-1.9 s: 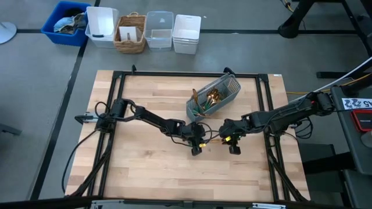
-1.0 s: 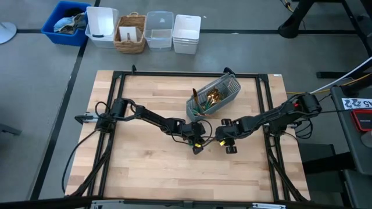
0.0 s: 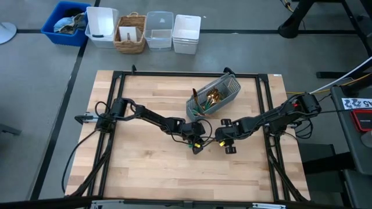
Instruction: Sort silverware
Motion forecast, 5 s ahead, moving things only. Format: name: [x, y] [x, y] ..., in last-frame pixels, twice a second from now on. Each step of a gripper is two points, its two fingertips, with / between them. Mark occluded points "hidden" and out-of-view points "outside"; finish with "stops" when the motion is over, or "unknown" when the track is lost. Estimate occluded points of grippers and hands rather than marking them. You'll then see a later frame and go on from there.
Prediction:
gold utensil with green handle: [204, 142] [204, 143] [204, 143] [204, 143] [204, 143] [203, 142] [204, 140] [204, 139] [208, 127] [211, 114] [209, 102]
robot's left gripper: [203, 144]/[203, 145] [203, 144]/[203, 146] [203, 144]/[204, 145] [203, 144]/[204, 145] [204, 145]/[204, 146] [204, 143]/[205, 144] [205, 143]/[205, 144] [203, 146]/[203, 147] [191, 135]/[191, 136] [170, 126]/[170, 128] [166, 122]/[166, 124]
robot's right gripper: [221, 139]/[221, 137] [221, 139]/[221, 138] [221, 140]/[221, 138] [221, 139]/[220, 136] [220, 137]/[220, 137] [221, 139]/[221, 139] [223, 138]/[222, 138] [227, 135]/[227, 135] [230, 127]/[230, 126] [232, 112]/[232, 112] [230, 92]/[230, 92]

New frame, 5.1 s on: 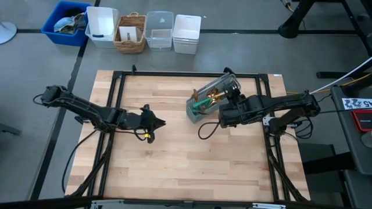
gold utensil with green handle: [209, 99] [206, 101] [205, 101] [203, 104] [196, 109] stops
grey cutlery basket: [213, 98] [213, 98] [213, 98] [212, 99] [205, 103] stops
robot's left gripper: [165, 122]/[166, 124] [167, 119]/[167, 120] [167, 119]/[167, 120] [167, 119]/[167, 120] [167, 119]/[167, 120] [165, 116]/[165, 118] [151, 109]/[151, 110] [142, 103]/[142, 104] [142, 101]/[142, 103] [142, 105]/[143, 106] [141, 107]/[142, 108]
robot's right gripper: [230, 91]/[230, 90] [223, 90]/[223, 89] [218, 89]/[218, 89] [210, 96]/[210, 96] [204, 102]/[204, 101] [202, 102]/[200, 100] [221, 89]/[221, 85] [237, 89]/[238, 85] [232, 107]/[233, 104] [230, 111]/[231, 108] [231, 113]/[231, 110]

